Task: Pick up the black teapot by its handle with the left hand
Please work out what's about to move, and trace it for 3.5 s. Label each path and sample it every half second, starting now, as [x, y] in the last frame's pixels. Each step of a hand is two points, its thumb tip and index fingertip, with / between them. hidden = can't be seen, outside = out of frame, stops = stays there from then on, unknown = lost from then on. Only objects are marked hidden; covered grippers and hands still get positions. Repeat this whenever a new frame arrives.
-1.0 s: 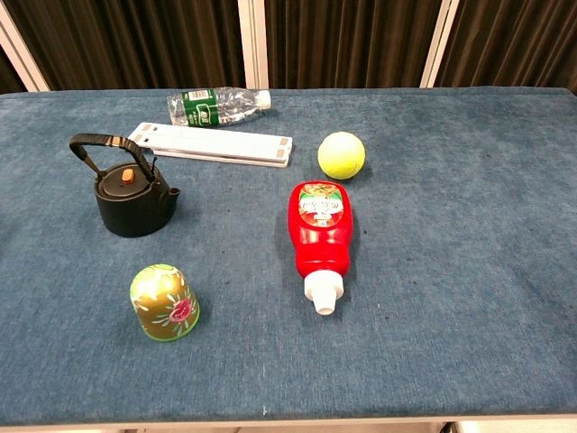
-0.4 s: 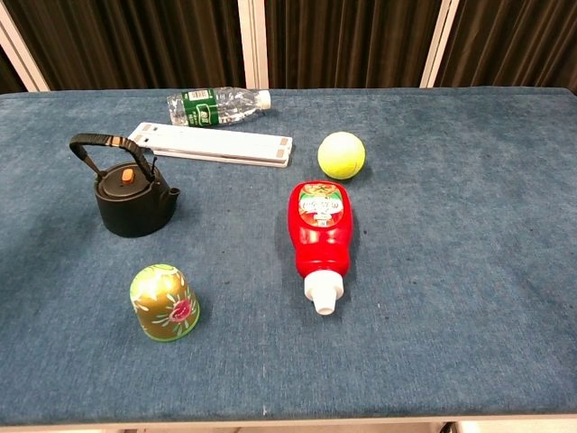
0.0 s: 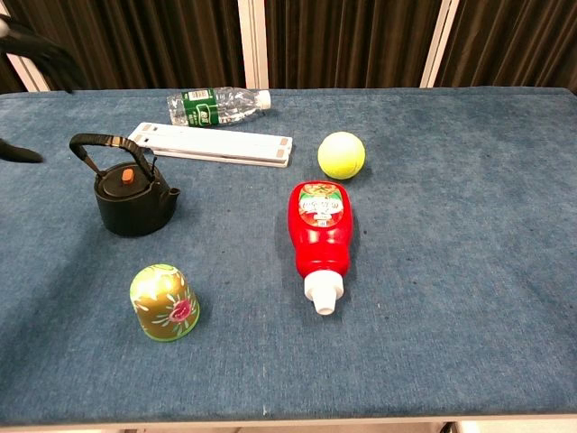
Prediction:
black teapot: [132, 191] [132, 191] [132, 191] [134, 193] [135, 195] [108, 190] [80, 152] [70, 150]
left robot hand: [41, 160]/[82, 87] [103, 185]/[131, 132] [107, 196]/[132, 153] [115, 209]/[117, 167] [132, 217]/[105, 169] [167, 121]/[79, 138] [132, 105]/[58, 97] [112, 111]/[43, 99]

